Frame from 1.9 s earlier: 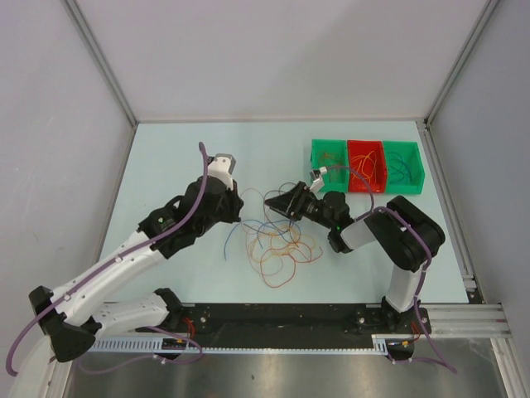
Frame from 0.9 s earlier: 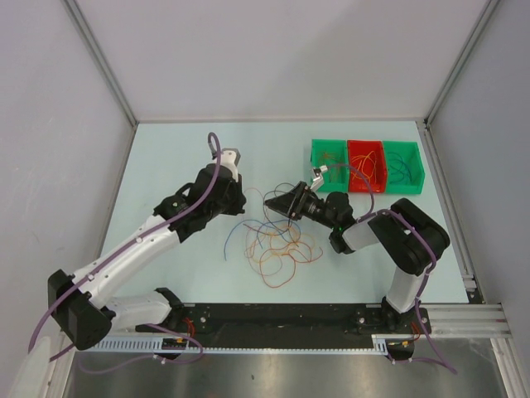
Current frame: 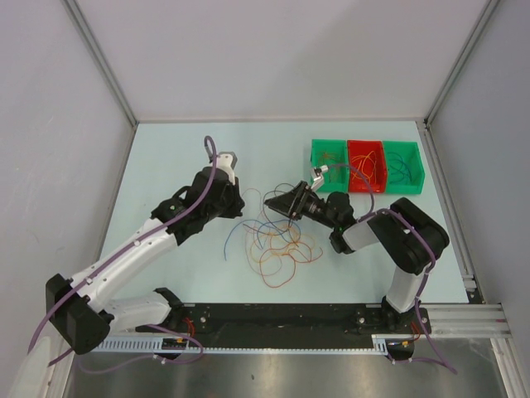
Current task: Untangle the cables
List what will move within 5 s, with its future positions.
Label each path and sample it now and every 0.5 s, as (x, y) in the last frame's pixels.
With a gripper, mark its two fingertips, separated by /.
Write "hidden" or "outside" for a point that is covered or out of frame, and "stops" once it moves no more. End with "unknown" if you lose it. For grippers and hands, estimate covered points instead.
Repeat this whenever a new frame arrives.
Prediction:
thin red cable: (266, 232) (267, 234) (270, 234) (272, 232) (272, 231) (273, 230) (274, 230) (279, 217) (287, 178) (297, 123) (311, 127)
robot's left gripper: (242, 203)/(242, 203) (248, 207)/(248, 207) (254, 206)/(254, 206) (260, 197)/(260, 197) (263, 198)/(263, 198) (264, 200)/(264, 200) (255, 198)/(270, 200) (205, 213)/(233, 216) (199, 229)/(225, 233) (199, 228)/(225, 231) (211, 225)/(233, 228)
robot's right gripper: (265, 201)/(269, 204) (265, 202)/(271, 204) (269, 205)/(282, 207) (266, 204)/(281, 207) (269, 201)/(282, 204) (273, 202)/(277, 203) (276, 201)/(276, 201) (278, 174)/(278, 174) (294, 132)/(294, 132) (309, 61)/(309, 61) (338, 28)/(338, 28)

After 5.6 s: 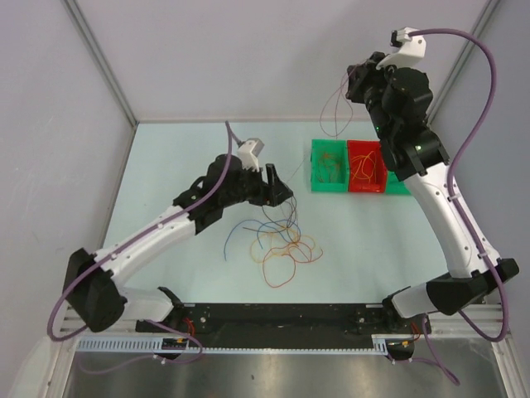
thin red cable: (327, 133) (351, 129) (356, 128) (360, 124) (369, 111) (369, 103) (356, 107) (354, 114) (348, 113) (344, 111) (344, 111)
robot's left gripper: (275, 191)/(292, 193) (303, 191)/(312, 192) (310, 192)/(329, 196) (338, 208)/(338, 208) (347, 155)/(347, 155) (354, 125)/(354, 125) (346, 111)/(346, 111) (347, 122)/(347, 122) (340, 127)/(340, 127) (338, 109)/(338, 109) (338, 114)/(338, 114)
robot's right gripper: (351, 67)/(351, 67) (377, 72)/(377, 72) (378, 74)/(378, 74) (382, 74)/(382, 74) (387, 77)/(387, 77) (398, 76)/(398, 76) (379, 95)/(379, 95) (368, 108)/(368, 108) (358, 115)/(358, 115) (356, 110)/(356, 110) (353, 109)/(353, 109)

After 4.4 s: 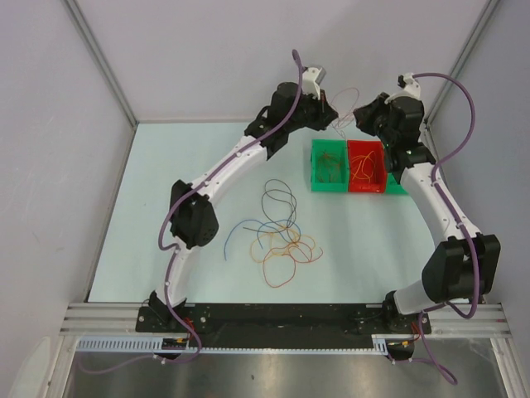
thin red cable: (344, 112) (344, 109) (341, 126) (334, 151) (333, 157) (332, 159) (324, 161) (327, 164) stops
robot's left gripper: (338, 115)/(338, 115) (338, 110)/(338, 110) (336, 127)/(336, 127) (326, 139)/(340, 141) (306, 144)/(327, 144) (276, 151)/(301, 150) (210, 207)/(238, 210) (204, 215)/(232, 220) (200, 216)/(228, 222) (194, 217)/(223, 222) (192, 215)/(221, 221)
robot's right gripper: (356, 111)/(356, 111) (355, 108)/(355, 108) (346, 118)/(346, 118) (342, 132)/(342, 132) (350, 141)/(350, 141) (355, 143)/(355, 143) (335, 146)/(335, 146) (328, 154)/(328, 154) (329, 156)/(330, 156) (325, 147)/(336, 150) (331, 137)/(343, 140)

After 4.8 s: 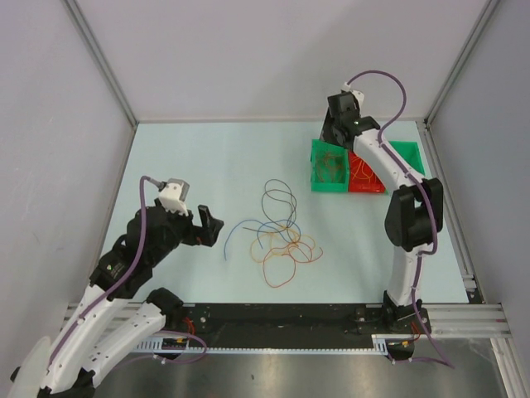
orange cable: (290, 259) (290, 259) (290, 259) (290, 259) (291, 260) (291, 260) (289, 261) (283, 240) (280, 231) (285, 245) (285, 245)
blue cable: (261, 231) (261, 231) (261, 231) (261, 231) (261, 231) (261, 231) (261, 231) (256, 229) (250, 229) stops
yellow cable: (281, 245) (281, 245) (281, 245) (281, 245) (281, 245) (279, 245) (277, 247) (272, 235) (268, 232) (269, 244) (269, 244)
robot's left gripper: (193, 216)/(222, 221) (192, 215)/(220, 221) (190, 216)/(219, 221) (190, 216)/(218, 221) (188, 216)/(217, 221) (188, 216)/(217, 221) (188, 216)/(217, 220) (187, 216)/(216, 220) (181, 216)/(211, 219) stops
robot's right gripper: (328, 138)/(340, 141) (331, 168)/(341, 170) (292, 210)/(312, 209) (261, 252)/(286, 253) (274, 240)/(299, 246) (276, 244)/(296, 249) (286, 249)/(286, 249) (283, 230)/(283, 230) (268, 193)/(299, 197) (281, 234)/(309, 235) (274, 239)/(295, 240)

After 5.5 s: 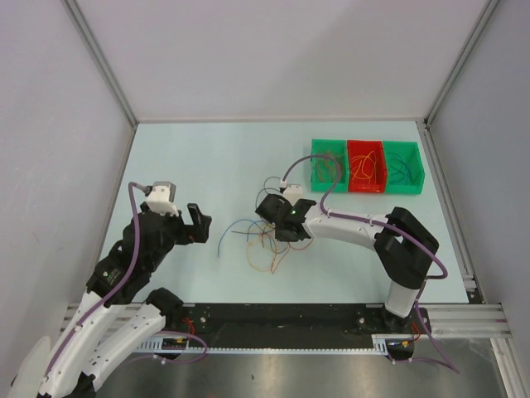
orange cable: (285, 245) (289, 230) (295, 211) (336, 174) (373, 139) (378, 121) (377, 122) (360, 119) (350, 110) (361, 125) (369, 140)
robot's right gripper: (286, 236)/(287, 236) (292, 218)/(292, 218) (302, 152)/(302, 152) (362, 69)/(362, 69) (383, 66)/(383, 66) (394, 53)/(394, 53) (387, 59)/(387, 59) (360, 61)/(360, 61) (365, 45)/(365, 45) (388, 73)/(388, 73) (383, 112)/(383, 112)

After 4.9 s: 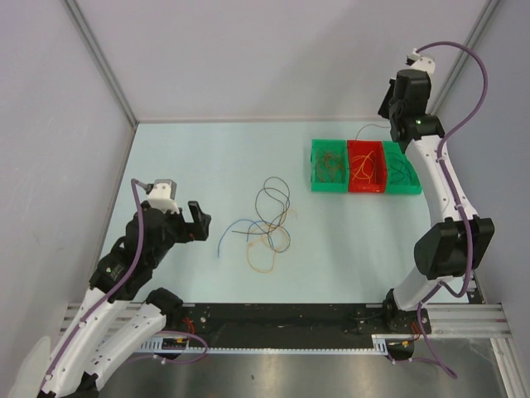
orange cable: (369, 138) (367, 150) (365, 158) (365, 161) (365, 164) (363, 164) (364, 163) (364, 162) (364, 161) stops
robot's right gripper: (390, 103)/(390, 103) (370, 128)/(370, 128) (349, 143)/(349, 143) (361, 148)/(361, 148) (353, 155)/(353, 155) (347, 155)/(353, 159) (361, 139)/(374, 147) (379, 151)/(388, 158) (379, 158)/(385, 162) (377, 160)/(377, 160) (361, 164)/(361, 164)

